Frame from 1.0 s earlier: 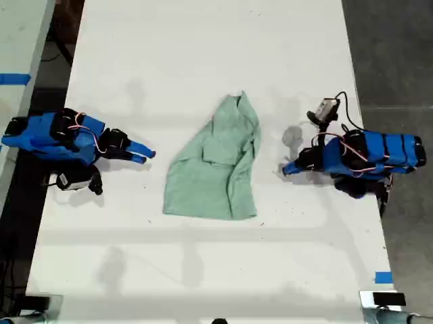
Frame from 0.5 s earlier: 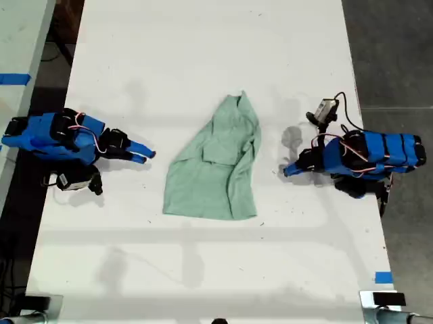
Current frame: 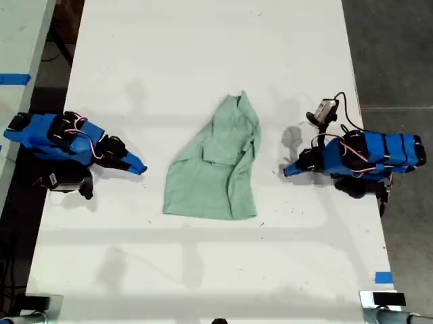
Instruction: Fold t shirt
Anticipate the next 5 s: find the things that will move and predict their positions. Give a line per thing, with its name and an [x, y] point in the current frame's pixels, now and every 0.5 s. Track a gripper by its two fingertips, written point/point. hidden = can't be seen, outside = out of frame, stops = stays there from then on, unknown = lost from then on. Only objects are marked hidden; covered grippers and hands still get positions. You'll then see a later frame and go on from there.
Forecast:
green t-shirt: [217, 167] [217, 167] [216, 168] [214, 168] [219, 167] [225, 166] stops
robot's left gripper: [142, 172]/[143, 172] [156, 183]/[167, 182] [168, 189]/[178, 189] [172, 183]/[172, 183] [208, 188]/[209, 188] [235, 198]/[240, 200] [237, 193]/[241, 195] [238, 193]/[248, 197] [240, 195]/[248, 198] [226, 182]/[232, 184] [172, 176]/[172, 176]

